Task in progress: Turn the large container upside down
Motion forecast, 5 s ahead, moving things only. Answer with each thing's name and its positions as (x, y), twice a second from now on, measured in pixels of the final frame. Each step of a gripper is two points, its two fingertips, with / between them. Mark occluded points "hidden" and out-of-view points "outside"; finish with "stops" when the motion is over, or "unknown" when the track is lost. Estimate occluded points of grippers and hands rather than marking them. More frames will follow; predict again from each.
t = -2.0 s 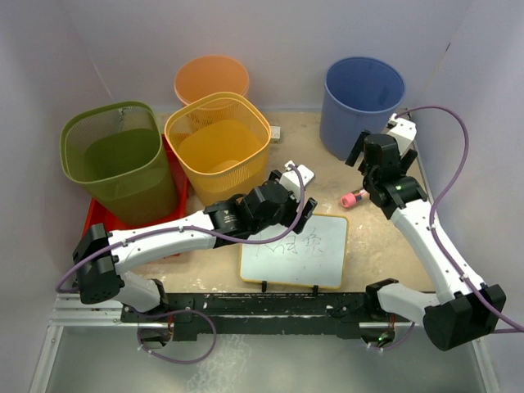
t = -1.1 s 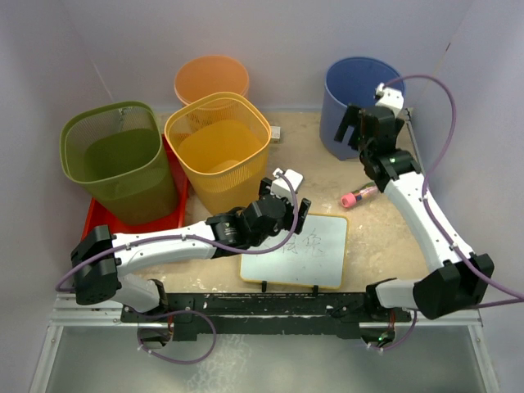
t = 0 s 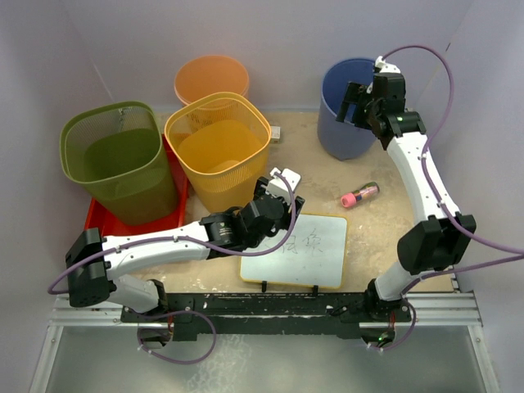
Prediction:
blue plastic bucket: (357, 106) (357, 104) (357, 104) (343, 117) (337, 122) (336, 131) (336, 133) (337, 133) (344, 132) (352, 131) (358, 129)
robot's left gripper: (275, 194)/(297, 205) (276, 195)/(298, 207) (270, 191)/(294, 205) (272, 191)/(296, 205) (274, 192)/(298, 206) (291, 165)/(319, 178) (297, 123)/(325, 129) (306, 137)/(331, 143) (294, 136)/(318, 140) (297, 140)/(321, 143) (298, 140)/(321, 143)
robot's right gripper: (339, 113)/(369, 120) (329, 92)/(360, 88) (326, 103)/(332, 101) (334, 96)/(335, 96) (363, 97)/(364, 97) (369, 113)/(375, 117) (373, 119)/(384, 125) (378, 121)/(380, 123) (380, 129)/(380, 129) (389, 135)/(389, 135) (386, 136)/(386, 136)

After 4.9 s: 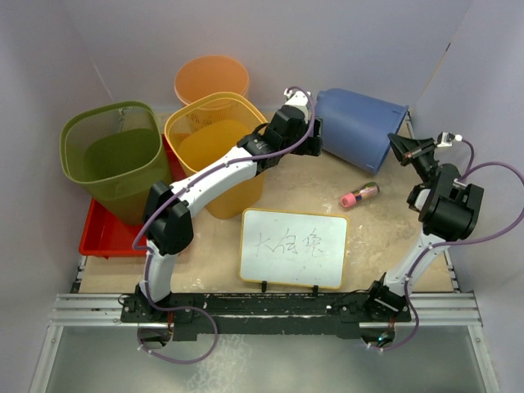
blue plastic bucket: (360, 129) (345, 122) (338, 128) (342, 127) (349, 123) (344, 118) (339, 114) (340, 118) (347, 133) (345, 131) (342, 131)
robot's left gripper: (297, 140)/(321, 143) (298, 139)/(322, 143) (297, 142)/(321, 146) (297, 141)/(321, 145) (296, 141)/(320, 146) (296, 141)/(320, 146) (296, 145)/(320, 149) (295, 145)/(319, 150) (294, 124)/(320, 129) (280, 122)/(307, 128) (255, 131)/(283, 138)
robot's right gripper: (387, 136)/(387, 136) (365, 126)/(365, 127) (363, 136)/(363, 136) (367, 143)/(367, 143) (379, 146)/(378, 146) (366, 172)/(365, 172) (366, 169)/(364, 172) (363, 163)/(360, 167) (367, 149)/(369, 154) (335, 120)/(344, 123) (299, 116)/(312, 116)

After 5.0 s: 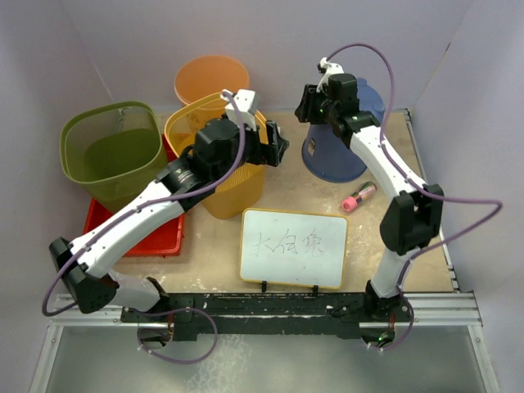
blue plastic bucket: (342, 131) (371, 123) (381, 121) (394, 118) (400, 116) stops
yellow slotted basket: (220, 154) (220, 154) (220, 154) (220, 154) (220, 154) (220, 154) (224, 160) (241, 155) (258, 150) (281, 147) (315, 157)
robot's left gripper: (260, 135)/(287, 142) (250, 130)/(278, 136) (258, 130)/(285, 139) (250, 132)/(278, 140) (245, 129)/(275, 137) (252, 136)/(275, 143) (278, 142)/(280, 143) (316, 130)/(318, 131) (295, 141)/(297, 141) (296, 146)/(297, 147) (300, 168)/(307, 170)
robot's right gripper: (297, 112)/(309, 112) (334, 100)/(351, 100) (309, 127)/(328, 124) (341, 130)/(364, 129) (326, 134)/(352, 134) (332, 150)/(361, 155) (335, 151)/(364, 157) (358, 143)/(388, 154) (361, 145)/(391, 157) (354, 147)/(384, 158) (351, 149)/(381, 158)

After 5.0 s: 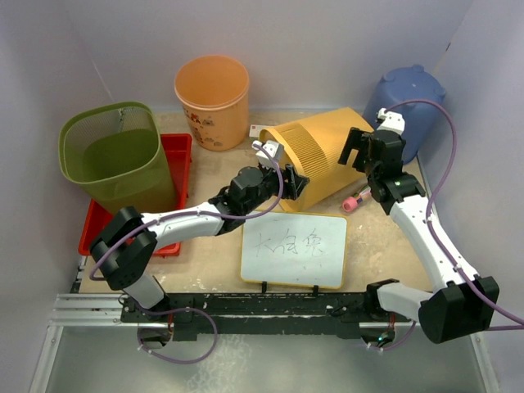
yellow slotted basket: (318, 158) (322, 160) (320, 159) (319, 159) (318, 158) (315, 153) (317, 145) (325, 142) (332, 146) (331, 139) (326, 121)
small bottle with pink cap: (359, 196) (359, 196) (359, 196) (359, 196) (359, 196) (359, 196) (359, 196) (363, 198) (372, 204) (367, 202) (365, 202)
robot's left gripper: (292, 172)/(307, 178) (281, 154)/(302, 159) (276, 137)/(288, 136) (273, 143)/(284, 141) (271, 144)/(281, 142) (261, 140)/(273, 137) (251, 138)/(263, 134) (272, 164)/(286, 162) (259, 156)/(276, 155) (238, 171)/(256, 171) (227, 166)/(247, 165)
robot's right gripper: (346, 150)/(377, 156) (337, 131)/(367, 136) (350, 119)/(378, 126) (355, 121)/(380, 131) (342, 124)/(363, 133) (341, 109)/(359, 116) (326, 106)/(345, 108) (288, 116)/(302, 112) (308, 130)/(331, 126) (323, 173)/(348, 171) (313, 148)/(335, 151)

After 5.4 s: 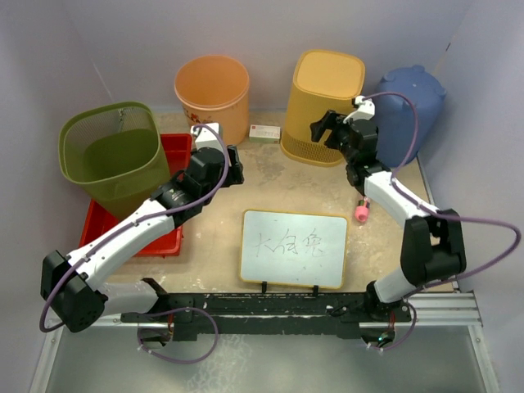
orange printed bucket: (213, 102) (213, 102) (213, 102) (213, 102) (212, 102) (205, 104) (227, 119) (260, 144) (283, 160) (299, 171) (299, 173)
robot's left gripper: (219, 167)/(240, 165) (217, 151)/(241, 151) (209, 116)/(236, 114) (208, 95)/(233, 93) (223, 94)/(245, 100) (238, 107)/(240, 107) (258, 114)/(259, 114) (276, 127)/(278, 127) (290, 142)/(291, 142) (267, 166)/(281, 166) (257, 169)/(274, 171)
robot's right gripper: (312, 125)/(335, 129) (339, 160)/(367, 167) (346, 181)/(374, 191) (349, 175)/(376, 186) (348, 177)/(375, 187) (345, 178)/(372, 188) (344, 177)/(371, 188) (352, 176)/(379, 189) (358, 174)/(384, 189) (349, 177)/(376, 190) (330, 171)/(355, 179)

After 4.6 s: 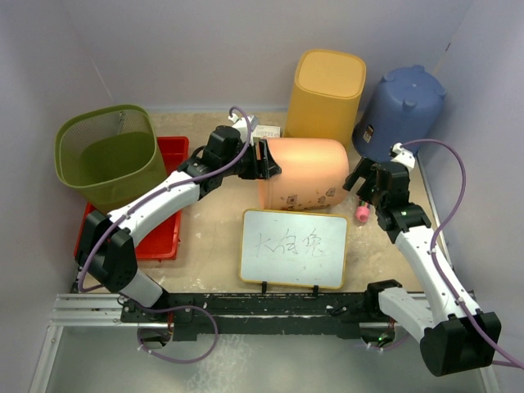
orange printed bucket: (302, 174) (299, 173) (295, 173) (291, 172) (290, 171) (289, 170) (289, 169) (295, 167) stops
robot's left gripper: (264, 169)/(279, 170) (256, 169)/(272, 171) (250, 169)/(269, 172) (238, 150)/(257, 154) (247, 155)/(259, 157) (252, 156)/(256, 157) (251, 154)/(256, 155) (258, 157)/(263, 159) (253, 158)/(264, 161) (254, 149)/(266, 153) (259, 150)/(264, 152)
robot's right gripper: (348, 178)/(375, 190) (326, 170)/(351, 177) (319, 163)/(337, 171) (318, 166)/(334, 176) (318, 167)/(333, 177) (319, 169)/(332, 177) (327, 171)/(330, 173) (326, 155)/(332, 156) (330, 160)/(344, 169) (327, 165)/(340, 174) (326, 166)/(338, 174)

